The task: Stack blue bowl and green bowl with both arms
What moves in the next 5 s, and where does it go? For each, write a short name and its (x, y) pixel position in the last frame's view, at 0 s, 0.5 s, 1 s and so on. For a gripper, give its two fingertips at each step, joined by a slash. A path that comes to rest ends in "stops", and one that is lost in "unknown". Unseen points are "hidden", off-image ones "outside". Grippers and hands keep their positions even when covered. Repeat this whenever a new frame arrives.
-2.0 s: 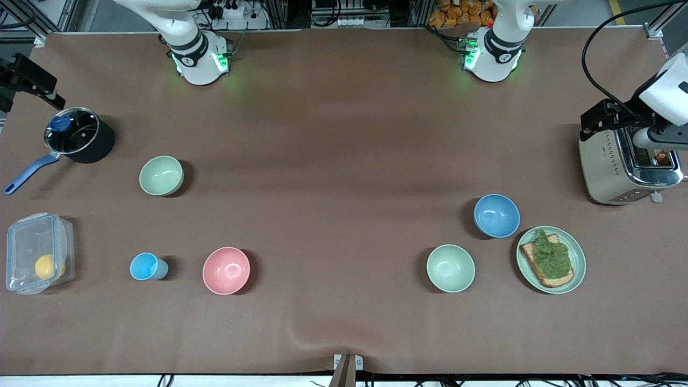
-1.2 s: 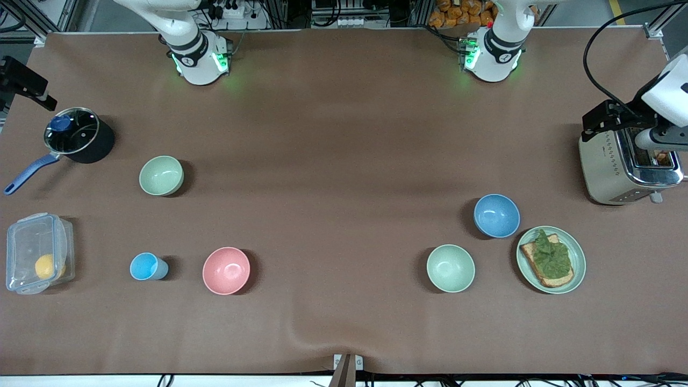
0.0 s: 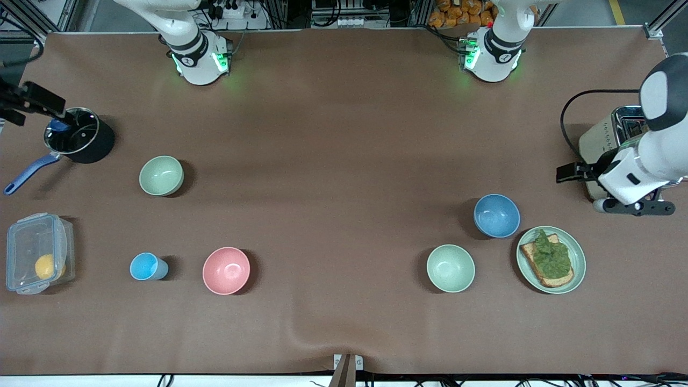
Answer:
green bowl: (161, 175) (161, 175) (161, 175) (161, 175) (161, 175) (161, 175) (161, 175) (164, 175) (179, 175) (228, 172) (278, 169)
blue bowl: (497, 216) (497, 216) (497, 216) (497, 216) (497, 216) (497, 216) (496, 217) (498, 220) (493, 220) (464, 213) (434, 206)
robot's left gripper: (560, 179)/(598, 181) (531, 198)/(564, 199) (518, 209)/(547, 210) (507, 215)/(535, 217) (504, 216)/(532, 217) (502, 216)/(523, 218) (511, 219)/(513, 219) (521, 225)/(522, 225) (514, 221)/(516, 221) (466, 210)/(468, 210) (448, 203)/(449, 203)
robot's right gripper: (25, 120)/(70, 120) (47, 146)/(86, 145) (69, 168)/(103, 168) (90, 172)/(119, 171) (105, 175)/(132, 174) (121, 177)/(145, 175) (131, 180)/(151, 179) (144, 180)/(145, 180) (159, 177)/(159, 177) (207, 168)/(208, 168) (267, 161)/(268, 162)

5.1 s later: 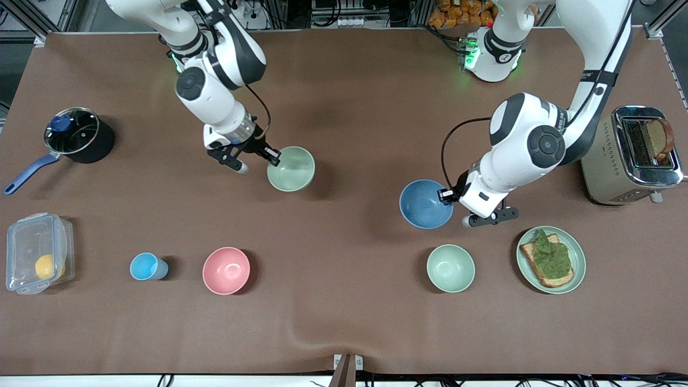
green bowl: (291, 169) (311, 172) (324, 171) stops
blue bowl: (426, 204) (397, 192) (370, 184) (359, 178) (348, 170) (333, 162) (326, 166) (326, 169) stops
robot's left gripper: (445, 202)/(446, 202) (417, 189)/(418, 189) (391, 180)/(393, 180) (379, 175)/(380, 175) (369, 167)/(370, 167) (352, 157)/(354, 157) (345, 162)/(346, 161) (341, 168)/(345, 167) (341, 186)/(366, 181) (409, 211)/(443, 201) (489, 216)/(525, 207)
robot's right gripper: (276, 163)/(277, 164) (298, 166)/(299, 166) (310, 164)/(311, 165) (305, 164)/(318, 173) (298, 161)/(314, 178) (273, 168)/(287, 191) (286, 173)/(294, 197) (297, 173)/(302, 198) (297, 173)/(303, 197) (297, 173)/(303, 198) (286, 168)/(294, 193)

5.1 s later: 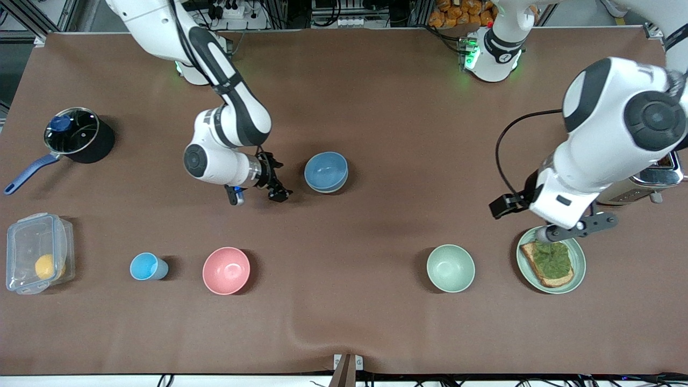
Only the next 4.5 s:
robot's left gripper: (496, 215)/(533, 206) (532, 176)/(575, 170) (566, 138)/(613, 135) (559, 141)/(603, 139) (564, 137)/(609, 137) (567, 138)/(614, 140) (569, 139)/(616, 140) (570, 141)/(616, 142) (570, 143)/(616, 144) (557, 141)/(602, 144)
robot's right gripper: (281, 167)/(290, 192) (231, 158)/(246, 184) (155, 157)/(178, 181) (96, 156)/(129, 163) (66, 136)/(103, 141) (48, 132)/(86, 137) (46, 133)/(85, 138) (47, 132)/(86, 137) (48, 132)/(88, 137) (69, 141)/(107, 145)

